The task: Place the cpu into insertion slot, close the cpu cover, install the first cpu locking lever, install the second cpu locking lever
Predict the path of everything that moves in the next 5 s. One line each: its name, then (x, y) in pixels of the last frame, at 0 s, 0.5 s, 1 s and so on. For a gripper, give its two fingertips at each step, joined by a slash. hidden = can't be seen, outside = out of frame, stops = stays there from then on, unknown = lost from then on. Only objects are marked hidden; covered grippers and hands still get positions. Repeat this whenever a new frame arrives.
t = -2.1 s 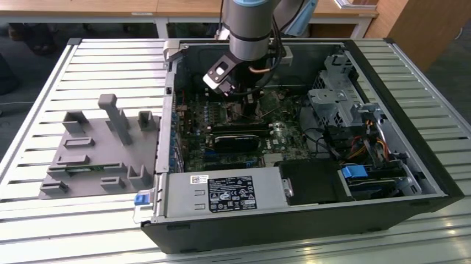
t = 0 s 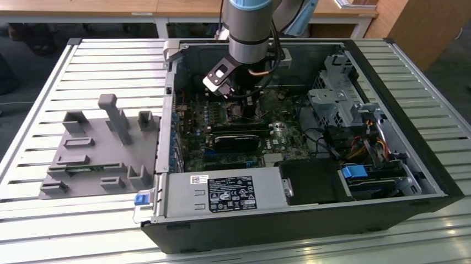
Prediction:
gripper: (244, 125)/(242, 112) (244, 125)/(242, 112) (244, 125)/(242, 112) (244, 125)/(242, 110) (245, 125)/(242, 110) (245, 124)/(242, 108) (245, 123)/(242, 107) (245, 121)/(242, 108) (244, 117)/(243, 111) (244, 114)/(244, 113) (244, 113)/(244, 113)

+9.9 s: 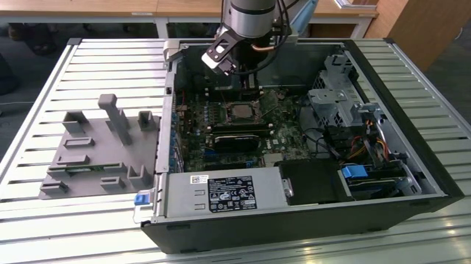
gripper: (245, 104)/(245, 104) (245, 105)/(245, 105) (246, 106)/(246, 106) (251, 105)/(251, 105) (252, 103)/(252, 103) (255, 100)/(255, 100) (262, 100)/(261, 100) (266, 100)/(266, 100) (270, 99)/(270, 99) (273, 99)/(273, 98) (275, 98)/(275, 98)

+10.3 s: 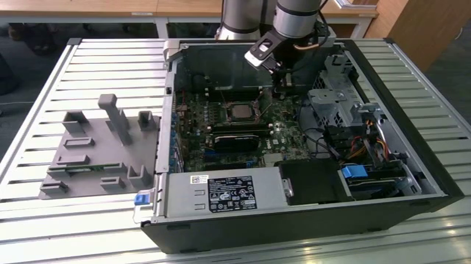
metal CPU socket cover: (263, 100) (262, 100) (260, 99) (258, 99) (256, 99) (249, 103) (243, 108) stops
gripper: (274, 102)/(274, 101) (272, 102)/(272, 102) (269, 102)/(269, 102) (266, 102)/(266, 102) (264, 102)/(264, 102) (262, 102)/(262, 102) (260, 103)/(260, 103) (257, 103)/(257, 103) (253, 104)/(253, 104) stops

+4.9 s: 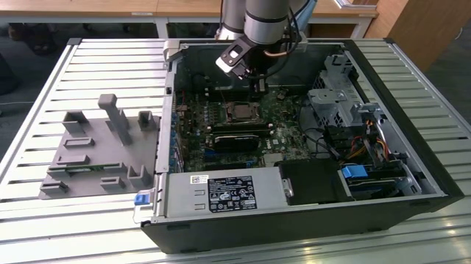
gripper: (252, 106)/(252, 106) (249, 108)/(248, 108) (244, 110)/(244, 109) (239, 111)/(239, 111) (234, 112)/(234, 112) (234, 114)/(234, 113) (233, 115)/(233, 114) (234, 115)/(234, 114) (234, 113)/(234, 113) (235, 112)/(235, 112) (238, 112)/(238, 111)

